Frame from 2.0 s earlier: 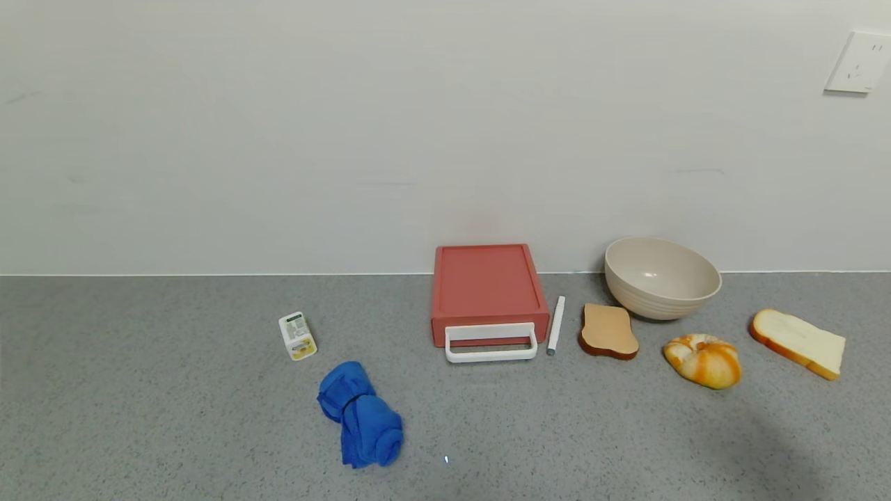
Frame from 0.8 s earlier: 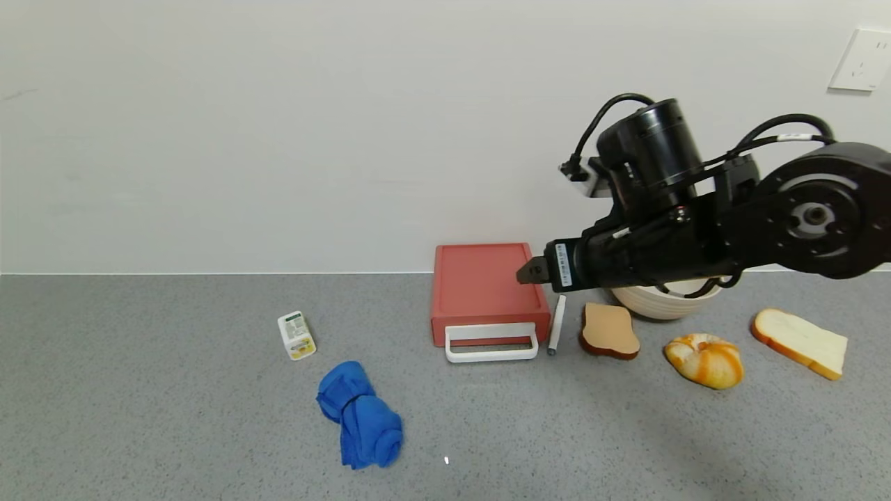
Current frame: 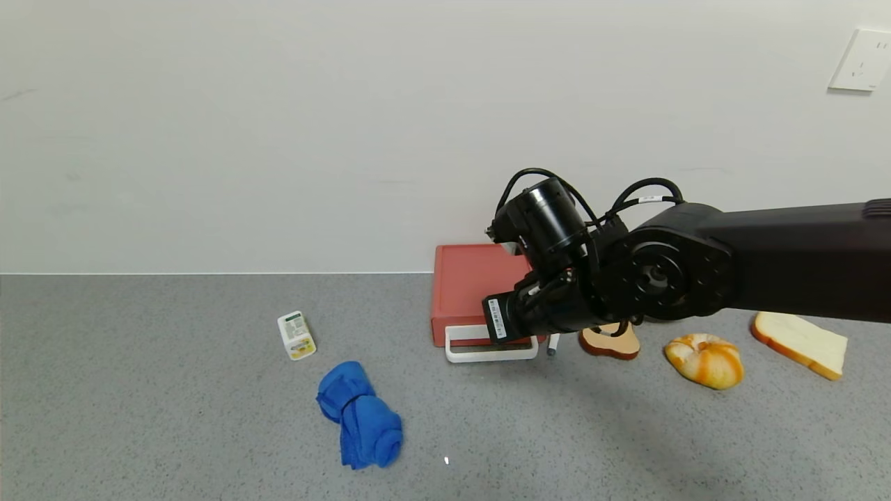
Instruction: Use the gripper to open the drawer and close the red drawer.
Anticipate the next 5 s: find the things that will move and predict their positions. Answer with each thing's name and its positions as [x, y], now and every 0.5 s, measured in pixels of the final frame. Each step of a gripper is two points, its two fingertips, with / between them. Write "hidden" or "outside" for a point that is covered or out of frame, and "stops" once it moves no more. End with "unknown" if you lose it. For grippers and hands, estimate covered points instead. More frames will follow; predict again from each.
red drawer with white handle: [490, 305] [490, 305] [490, 305] [490, 305] [490, 305] [490, 305] [490, 305] [490, 308] [491, 316] [492, 329] [494, 344]
robot's right gripper: [498, 322]/[512, 319] [500, 323]/[503, 321] [494, 318]/[496, 316] [475, 330]/[477, 328] [467, 336]/[469, 335] [461, 335]/[463, 333] [463, 341]/[466, 340] [461, 350]/[463, 349] [461, 365]/[464, 364] [466, 383]/[468, 382] [460, 403]/[463, 402]

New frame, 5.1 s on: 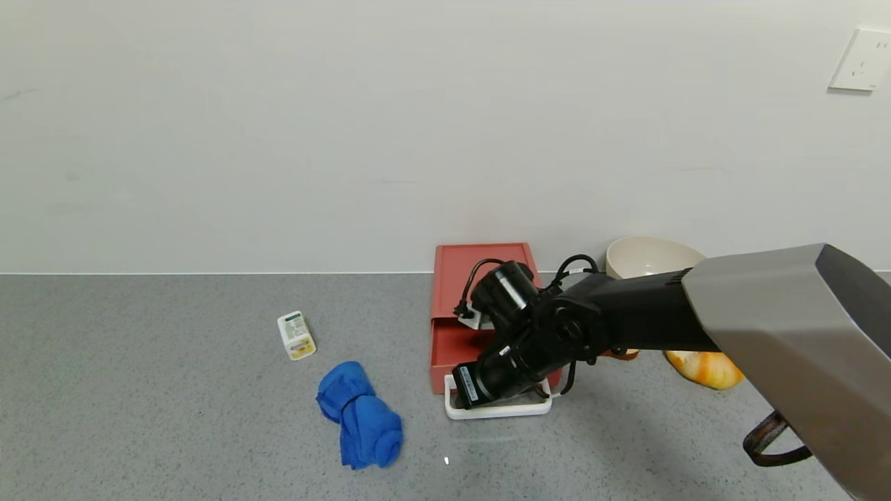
red drawer with white handle: [494, 348] [497, 355] [497, 380] stops
robot's right gripper: [458, 406]/[461, 405] [462, 417]/[465, 416] [458, 439]/[461, 439] [455, 447]/[459, 446] [463, 436]/[467, 435] [489, 425]/[493, 424] [559, 396]/[563, 395] [629, 366]/[631, 365] [657, 352]/[659, 351] [655, 353]/[657, 352] [620, 384]/[623, 383]

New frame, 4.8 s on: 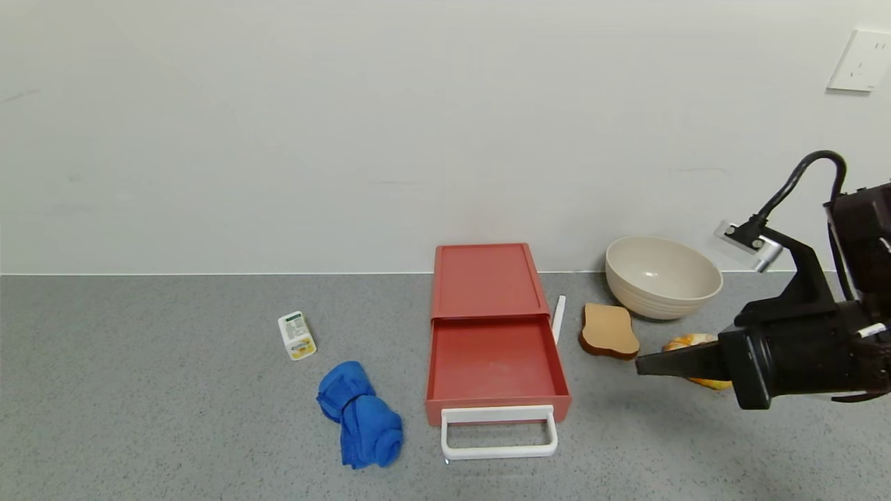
red drawer with white handle: [497, 380] [497, 380] [497, 380] [497, 380] [497, 380] [497, 379] [497, 377] [497, 371] [495, 360] [494, 345] [492, 328]
robot's right gripper: [640, 367]/[642, 366] [580, 421]/[584, 419] [543, 460]/[547, 458] [505, 476]/[510, 474] [495, 474]/[499, 472] [502, 474]/[506, 472] [509, 462]/[513, 461] [509, 447]/[513, 446] [508, 433]/[512, 432] [503, 411]/[507, 411] [500, 391]/[503, 390]

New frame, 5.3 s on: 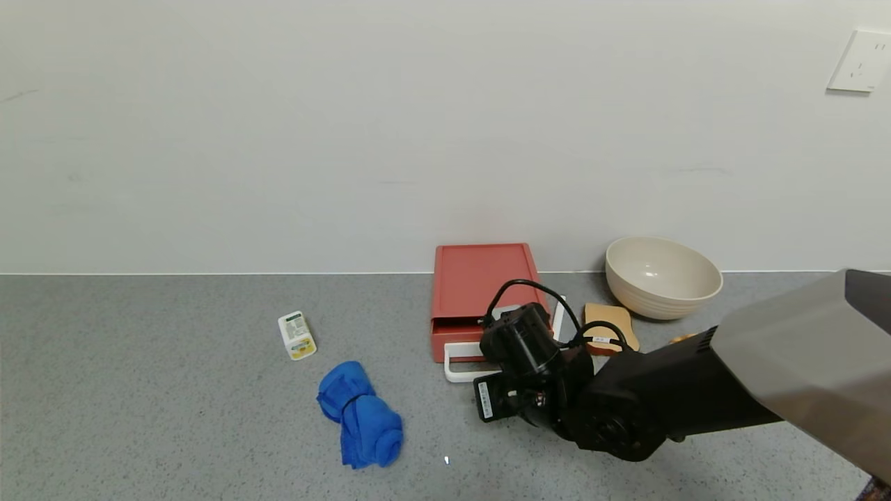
robot's right gripper: [496, 382]/[500, 381] [492, 367]/[495, 366] [492, 363]/[495, 362] [494, 366]/[497, 365] [564, 347]/[567, 345] [616, 333]/[630, 326] [654, 339]/[695, 317] [744, 369]/[802, 337] outside outside outside

